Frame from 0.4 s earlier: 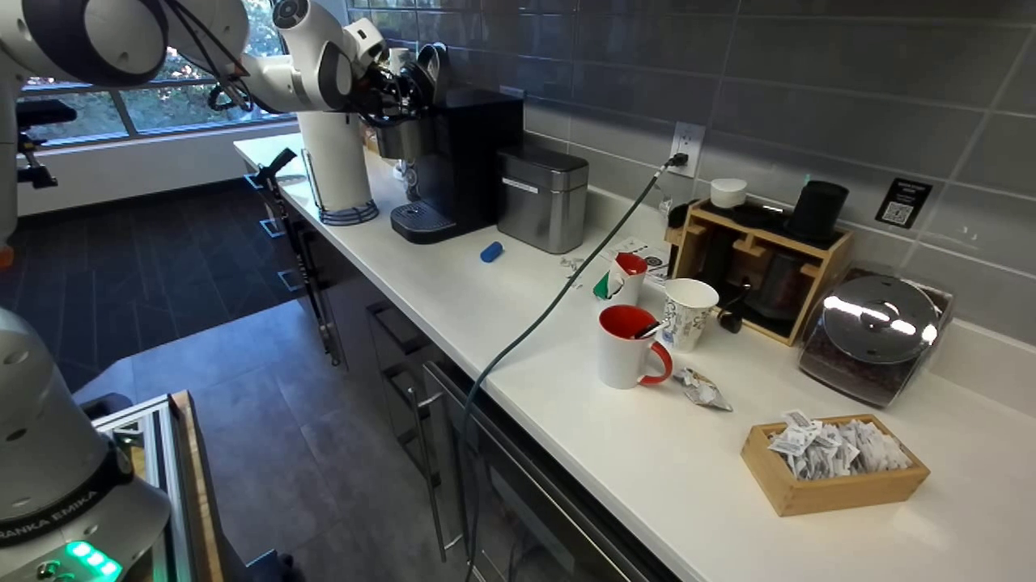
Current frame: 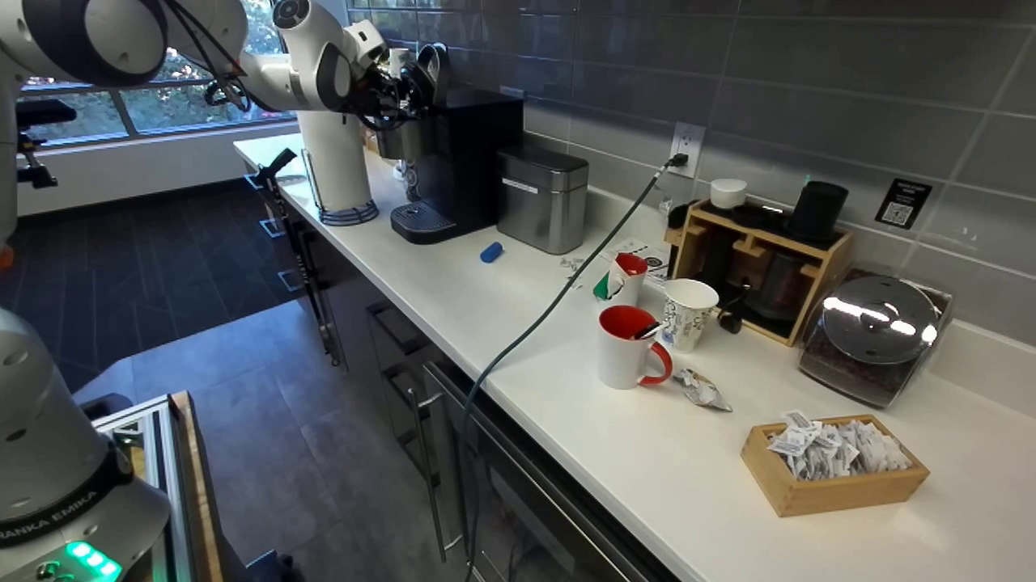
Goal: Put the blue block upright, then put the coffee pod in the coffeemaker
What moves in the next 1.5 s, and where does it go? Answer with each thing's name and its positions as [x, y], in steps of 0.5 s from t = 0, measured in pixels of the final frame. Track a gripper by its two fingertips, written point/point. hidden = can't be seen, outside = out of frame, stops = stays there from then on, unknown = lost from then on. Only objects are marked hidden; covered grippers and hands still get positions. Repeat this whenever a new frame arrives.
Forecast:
red coffee pod: [411, 105] [407, 106] [397, 107] [386, 107]
gripper: [400, 100]/[382, 98] [408, 103]/[390, 101] [411, 99]/[380, 94] [380, 104]/[351, 92]

